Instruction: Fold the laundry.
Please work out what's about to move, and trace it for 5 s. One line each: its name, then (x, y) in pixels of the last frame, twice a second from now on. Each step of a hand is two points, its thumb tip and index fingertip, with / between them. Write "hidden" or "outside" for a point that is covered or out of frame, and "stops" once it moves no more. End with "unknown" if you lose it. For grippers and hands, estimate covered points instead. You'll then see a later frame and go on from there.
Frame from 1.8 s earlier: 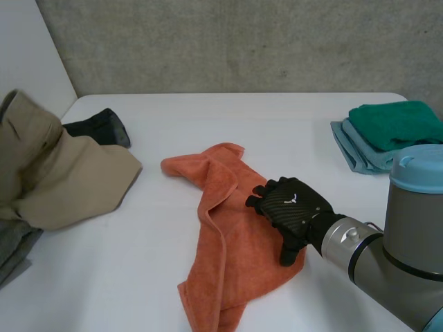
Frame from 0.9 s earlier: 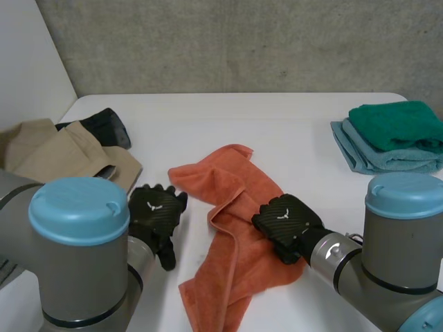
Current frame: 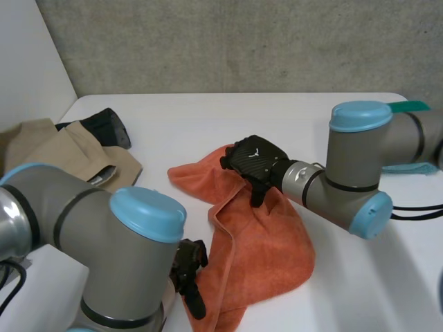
orange towel: (241, 239) (239, 228) (249, 121) (235, 214) (232, 215) (228, 216) (227, 216) (227, 215) (228, 214) (228, 213) (226, 208)
left robot hand: (199, 315)/(205, 263) (187, 256)/(191, 232) (136, 111)/(147, 83) (159, 232)/(170, 201) (135, 246)/(153, 207) (110, 261)/(136, 214) (111, 257)/(137, 214) (114, 248)/(137, 212) (111, 239)/(132, 210) (108, 230)/(126, 208) (91, 203)/(105, 182)
right robot hand: (255, 203)/(224, 165) (241, 159)/(223, 137) (335, 77)/(322, 54) (315, 220)/(294, 194) (327, 235)/(304, 194) (338, 249)/(313, 194) (341, 253)/(315, 195) (341, 253)/(315, 195) (342, 253)/(316, 195) (342, 253)/(318, 194) (326, 238)/(313, 200)

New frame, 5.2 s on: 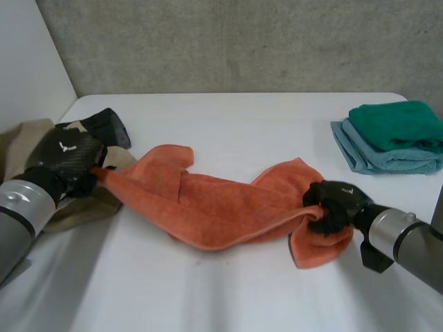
orange towel: (225, 205) (239, 190) (244, 216) (244, 216) (243, 215) (242, 215) (241, 217) (239, 217) (237, 217) (235, 214) (235, 211)
left robot hand: (87, 192)/(98, 169) (66, 162)/(75, 137) (107, 201)/(113, 181) (107, 202)/(114, 182) (108, 203)/(115, 183) (96, 200)/(103, 179) (75, 193)/(83, 170) (75, 196)/(83, 172) (86, 202)/(95, 180) (87, 203)/(96, 181) (89, 205)/(97, 183)
right robot hand: (315, 227)/(308, 203) (396, 195)/(372, 172) (355, 226)/(325, 178) (359, 256)/(339, 207) (366, 250)/(357, 217) (374, 237)/(364, 208) (381, 236)/(361, 195) (375, 259)/(347, 211) (363, 285)/(332, 236) (368, 262)/(344, 225) (367, 237)/(351, 216)

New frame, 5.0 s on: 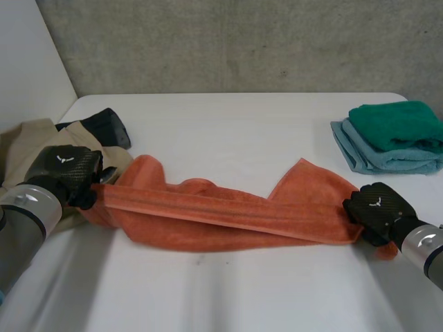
orange towel: (235, 211) (246, 203) (246, 215) (218, 71) (224, 133) (237, 199) (249, 220) (249, 220) (249, 220) (249, 220) (246, 217)
left robot hand: (89, 205)/(97, 183) (80, 190)/(89, 166) (93, 194)/(104, 175) outside (114, 178)/(123, 158) (100, 252)/(115, 227) (71, 292)/(100, 249) (105, 255)/(127, 210) (87, 278)/(115, 221) (84, 270)/(107, 230) (78, 245)/(94, 215)
right robot hand: (367, 237)/(351, 216) (405, 180)/(393, 163) (399, 201)/(378, 185) outside (348, 170)/(338, 152) (388, 247)/(361, 223) (439, 266)/(414, 243) (390, 228)/(371, 209) (388, 232)/(368, 211) (386, 235)/(367, 216) (380, 246)/(366, 223)

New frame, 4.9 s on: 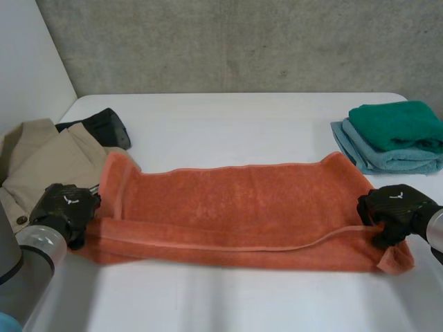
orange towel: (246, 216) (246, 218) (248, 214) (242, 150) (237, 85) (232, 21) (229, 149) (241, 213) (248, 233) (241, 224) (236, 219)
left robot hand: (78, 245)/(93, 214) (78, 246)/(94, 215) (78, 246)/(95, 216) outside outside outside (116, 176)/(125, 156) (70, 279)/(95, 241) (56, 287)/(84, 246) (71, 237)/(86, 209) (81, 225)/(96, 187)
right robot hand: (378, 243)/(365, 220) (386, 260)/(372, 233) (410, 238)/(397, 220) outside outside outside (346, 167)/(334, 147) (425, 246)/(403, 227) (442, 260)/(432, 238) (397, 194)/(378, 175) (382, 190)/(357, 160)

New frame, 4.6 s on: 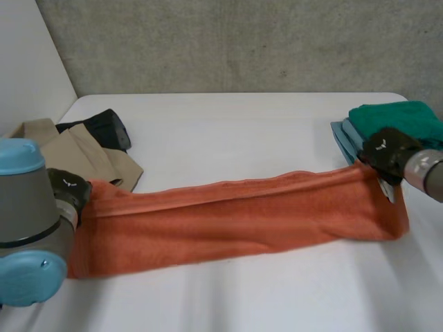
orange towel: (239, 221) (235, 219) (232, 216) (232, 216) (232, 216) (255, 223) (344, 236) (305, 233) (290, 238) (287, 239) (282, 237)
left robot hand: (75, 225)/(87, 201) (83, 225)/(99, 183) (91, 225)/(111, 166) (93, 209)/(109, 158) (95, 207)/(109, 156) (88, 203)/(101, 149) (88, 204)/(102, 149) (105, 196)/(120, 138) (174, 196)/(195, 126) (243, 261)/(275, 192) (212, 252)/(224, 188)
right robot hand: (385, 178)/(363, 160) (381, 193)/(356, 160) (378, 207)/(348, 160) (378, 230)/(350, 181) (375, 217)/(359, 195) (429, 238)/(414, 216) outside (333, 200)/(292, 168) (317, 216)/(279, 160) (349, 262)/(311, 201) (356, 270)/(323, 216)

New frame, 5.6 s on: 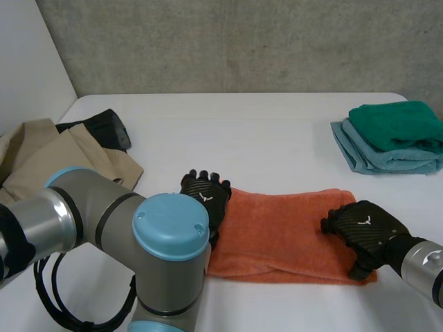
orange towel: (280, 237) (279, 237) (284, 234) (271, 237) (258, 241) (246, 244) (243, 244) (243, 242) (268, 205) (360, 66) (408, 116)
left robot hand: (213, 246)/(226, 184) (195, 246)/(204, 184) (174, 233)/(186, 166) (177, 236)/(189, 167) (180, 239)/(193, 167) (183, 241)/(197, 168) (175, 245)/(185, 174) (175, 246)/(184, 175) (172, 246)/(180, 176) (166, 246)/(174, 176) (165, 244)/(172, 176)
right robot hand: (355, 276)/(324, 228) (368, 282)/(341, 236) (375, 237)/(351, 206) (352, 245)/(327, 204) (329, 254)/(303, 202) (307, 263)/(279, 199) (291, 288)/(264, 224) (280, 285)/(251, 228) (307, 229)/(282, 191) (388, 82)/(371, 48) (431, 145)/(422, 116)

